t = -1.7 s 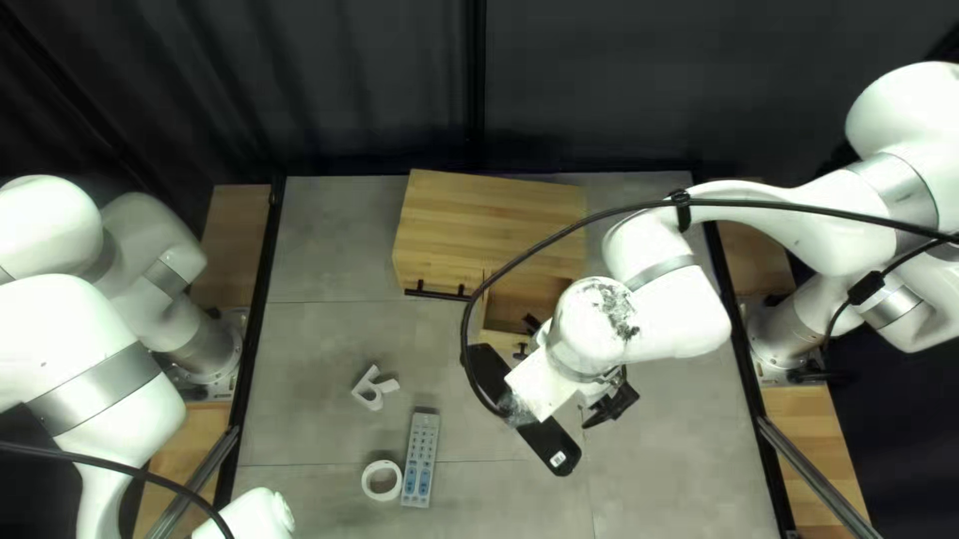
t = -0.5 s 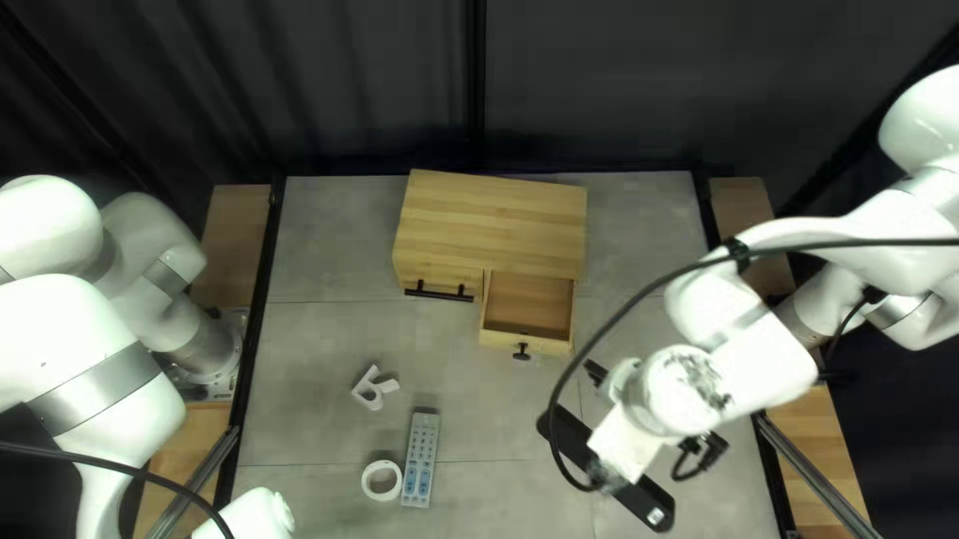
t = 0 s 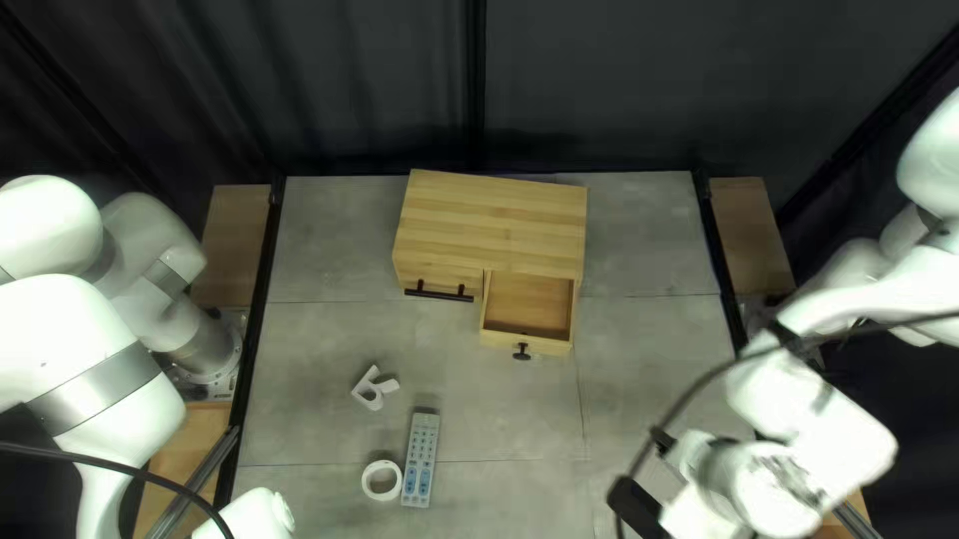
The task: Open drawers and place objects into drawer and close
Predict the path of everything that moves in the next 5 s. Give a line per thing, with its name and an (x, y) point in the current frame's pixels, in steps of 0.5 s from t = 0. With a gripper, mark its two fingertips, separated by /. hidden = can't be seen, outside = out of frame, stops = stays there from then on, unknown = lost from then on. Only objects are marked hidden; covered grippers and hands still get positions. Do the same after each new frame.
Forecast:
left gripper: outside outside outside outside outside outside (342, 517)/(394, 521) (357, 504)/(411, 508) (382, 489)/(436, 494) (393, 480)/(446, 485) (394, 469)/(447, 476)
right gripper: (652, 460)/(694, 494) (668, 470)/(710, 504) (683, 489)/(725, 524) outside outside outside outside outside outside outside outside

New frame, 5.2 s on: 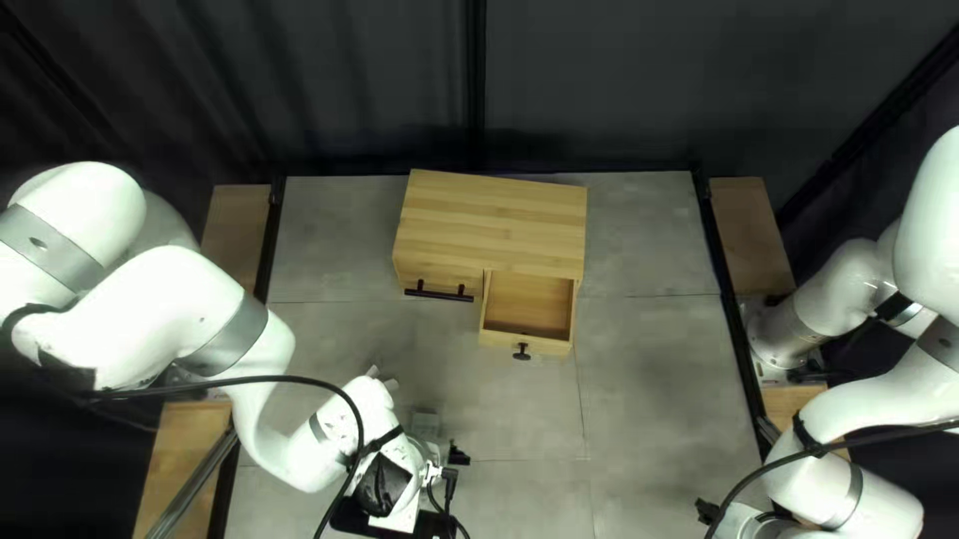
gray remote control: (421, 458) (421, 458) (421, 458) (421, 458) (421, 458) (421, 458) (421, 458) (421, 458) (425, 458) (432, 447) (442, 410)
left gripper: (396, 464)/(448, 472) (391, 464)/(444, 472) (393, 470)/(445, 477) (386, 489)/(438, 496) (391, 494)/(444, 501) (397, 483)/(449, 491) (395, 482)/(446, 490) (393, 481)/(444, 488) (404, 480)/(442, 485) (414, 468)/(446, 472) (428, 425)/(461, 430)

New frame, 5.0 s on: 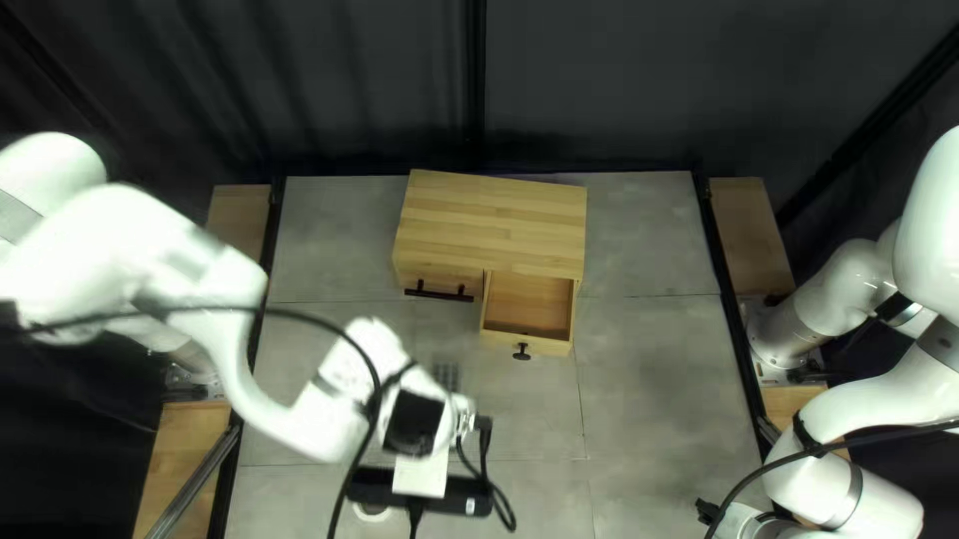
gray remote control: (442, 410) hidden hidden hidden hidden hidden (526, 346) (534, 337) (540, 328) (543, 322) (544, 317)
left gripper: (424, 430)/(457, 434) (469, 376)/(502, 379) (496, 361)/(529, 364) (507, 346)/(540, 349) (508, 336)/(541, 339) (509, 347)/(543, 348) (509, 351)/(544, 353) (516, 347)/(552, 349) (522, 340)/(558, 342) (525, 334)/(561, 336) (526, 329)/(562, 331)

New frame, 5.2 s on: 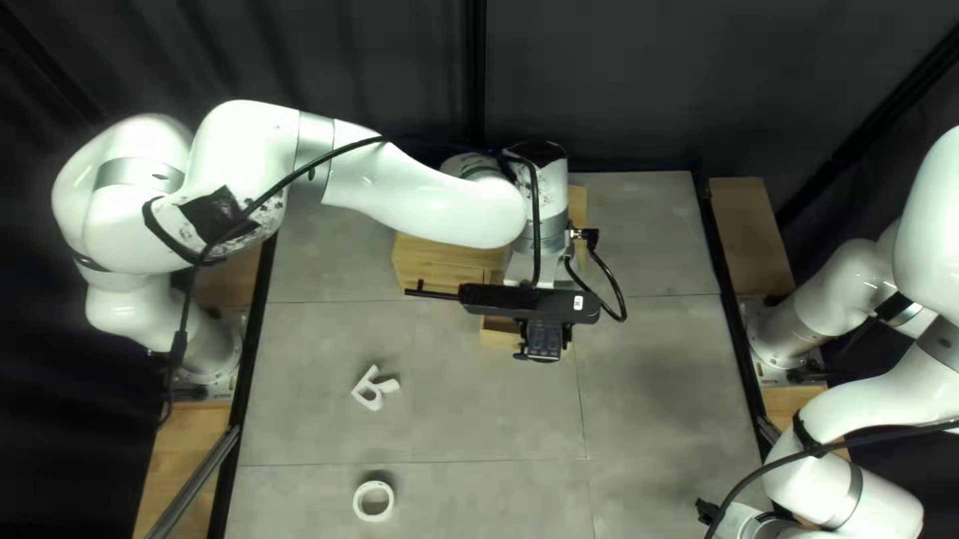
gray remote control: (544, 316) (546, 313) (548, 309) (548, 306) stops
left gripper: (526, 328)/(562, 329) (528, 324)/(564, 325) (530, 320)/(566, 321) (530, 316)/(566, 318) stops

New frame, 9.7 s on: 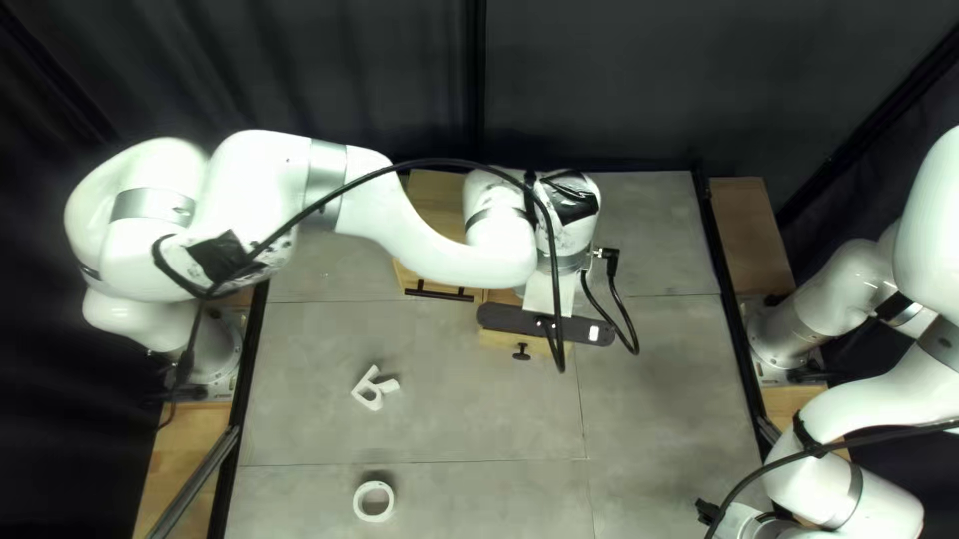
white plastic clip: (373, 388) (373, 388) (373, 388) hidden hidden (373, 388) (373, 388) (374, 387) (393, 373) (411, 360) (430, 346)
left gripper: (517, 302)/(565, 305) (473, 338)/(522, 349) (430, 373)/(479, 393) (386, 390)/(427, 420) (358, 382)/(395, 415) (343, 370)/(381, 403) (346, 370)/(381, 403) (350, 374)/(380, 402) (372, 364)/(400, 384) (394, 353)/(419, 367) (417, 343)/(439, 349)

